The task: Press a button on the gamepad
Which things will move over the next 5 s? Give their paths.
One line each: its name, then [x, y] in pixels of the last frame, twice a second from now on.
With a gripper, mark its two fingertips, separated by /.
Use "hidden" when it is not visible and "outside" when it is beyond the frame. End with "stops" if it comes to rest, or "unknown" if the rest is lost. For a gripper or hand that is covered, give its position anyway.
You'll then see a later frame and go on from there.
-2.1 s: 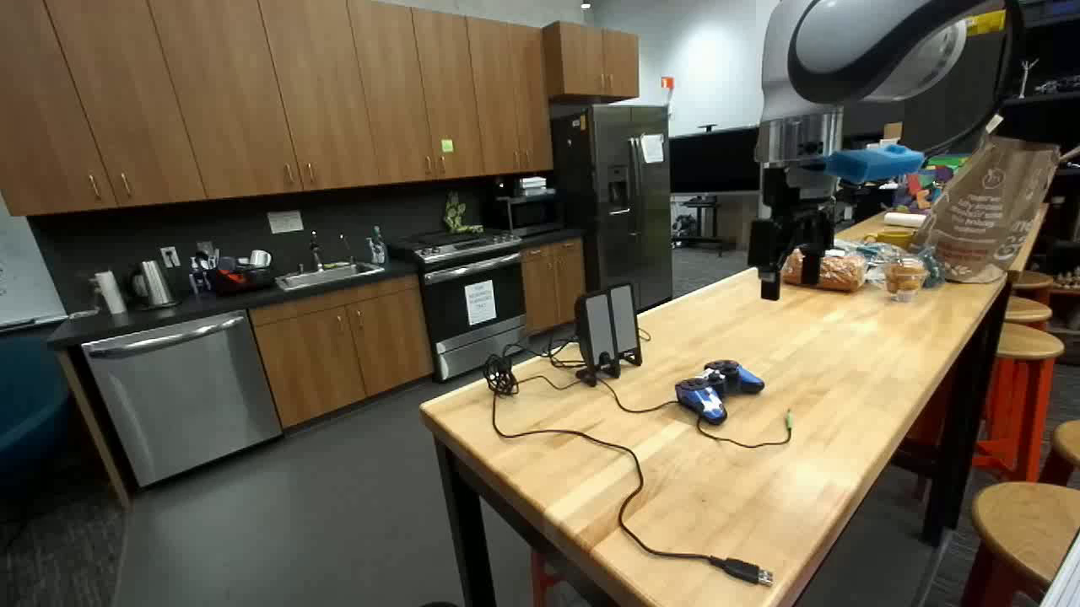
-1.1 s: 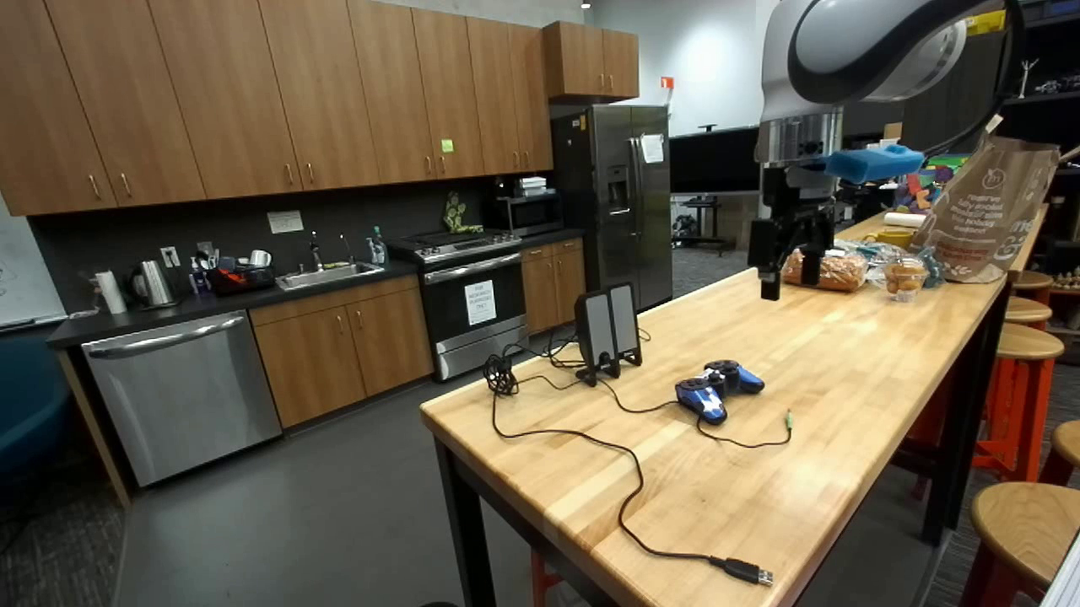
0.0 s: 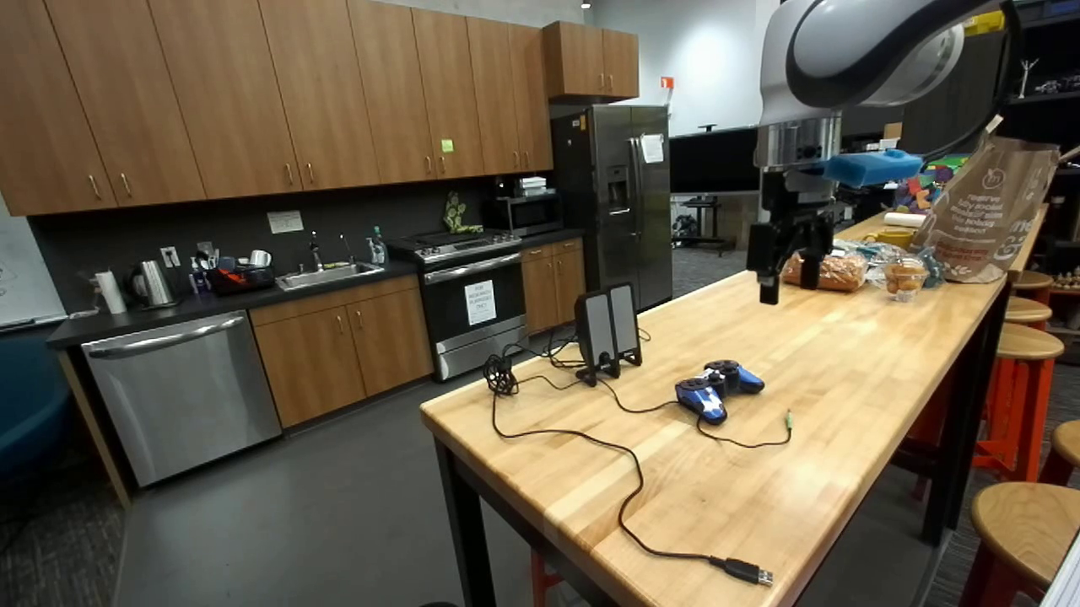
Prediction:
gripper: [806, 292]/[770, 306] [787, 313]/[751, 329] [764, 336]/[738, 350] [740, 351]/[736, 355] [724, 351]/[724, 351] [717, 358]/[717, 358] [715, 361]/[715, 362] [716, 366]/[716, 367] [717, 370]/[717, 370] stops

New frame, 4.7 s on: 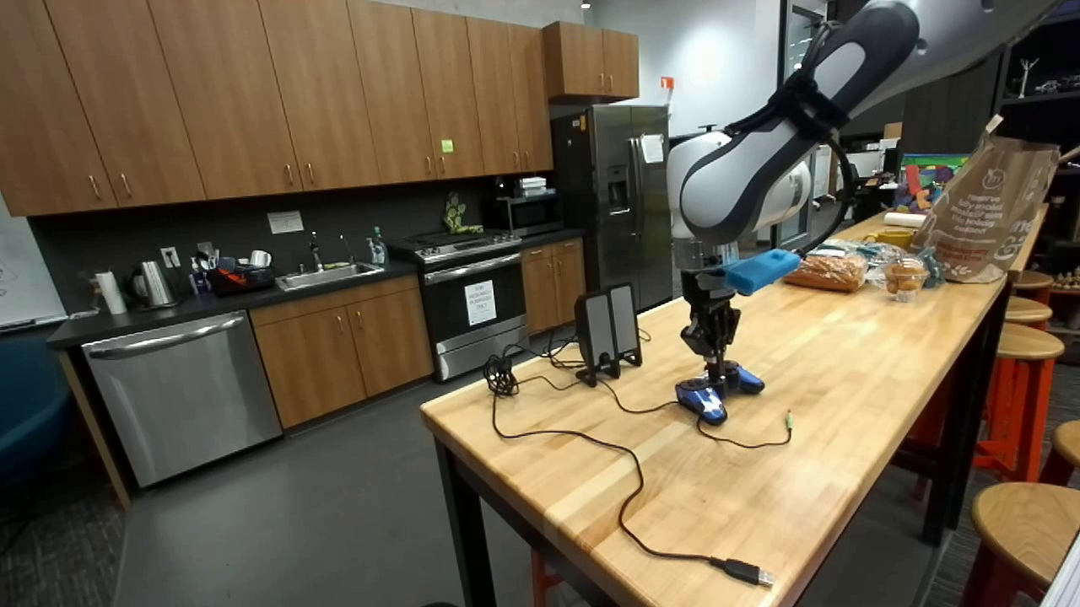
gripper: [717, 375]/[717, 375] [717, 375]/[717, 376] [718, 376]/[718, 376] [713, 371]/[713, 371] [705, 354]/[704, 354] [706, 355]/[706, 356] [712, 364]/[712, 364] [721, 376]/[721, 376] [719, 372]/[718, 372] [714, 352]/[714, 352] [718, 333]/[717, 333]

